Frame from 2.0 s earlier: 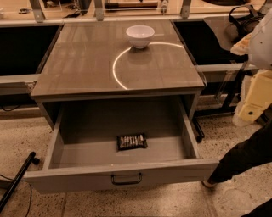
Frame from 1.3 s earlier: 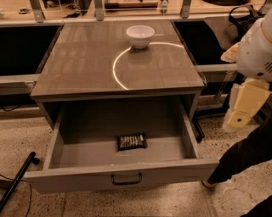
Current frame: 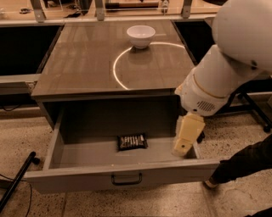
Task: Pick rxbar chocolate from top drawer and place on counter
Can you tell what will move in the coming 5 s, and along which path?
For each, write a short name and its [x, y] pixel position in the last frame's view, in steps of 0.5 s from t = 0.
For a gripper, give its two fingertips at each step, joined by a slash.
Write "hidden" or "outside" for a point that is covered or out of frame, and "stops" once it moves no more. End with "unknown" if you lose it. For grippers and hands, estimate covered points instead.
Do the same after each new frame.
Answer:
robot gripper with yellow fingers: [178, 153]/[176, 92] [158, 157]/[162, 106] [147, 156]/[153, 113] [143, 155]/[149, 115] [137, 154]/[143, 118] [131, 154]/[137, 121] [126, 158]/[132, 125] [123, 160]/[128, 129] [121, 161]/[126, 132] [124, 158]/[127, 135] [126, 154]/[128, 137]

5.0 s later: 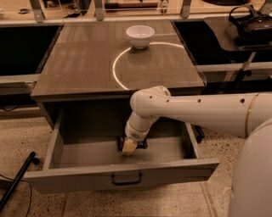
black rxbar chocolate bar: [132, 142] [134, 140] [136, 139] [138, 136] [138, 131] [138, 121] [139, 102] [140, 83] [139, 75] [139, 65] [141, 63]
robot gripper with yellow fingers: [126, 154]/[128, 137] [128, 151]/[130, 134] [131, 147]/[132, 131] [133, 140]/[134, 126] [136, 127]/[136, 120] [136, 117]/[137, 110] [137, 99]/[138, 91] [138, 79]/[138, 71] [136, 71]/[136, 63] [136, 61]/[137, 54] [138, 58]/[139, 51]

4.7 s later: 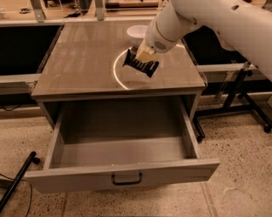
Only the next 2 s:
robot gripper with yellow fingers: [138, 59]/[139, 52] [138, 58]/[139, 51] [137, 62]/[139, 51] [136, 68]/[140, 50] [138, 74]/[144, 46]

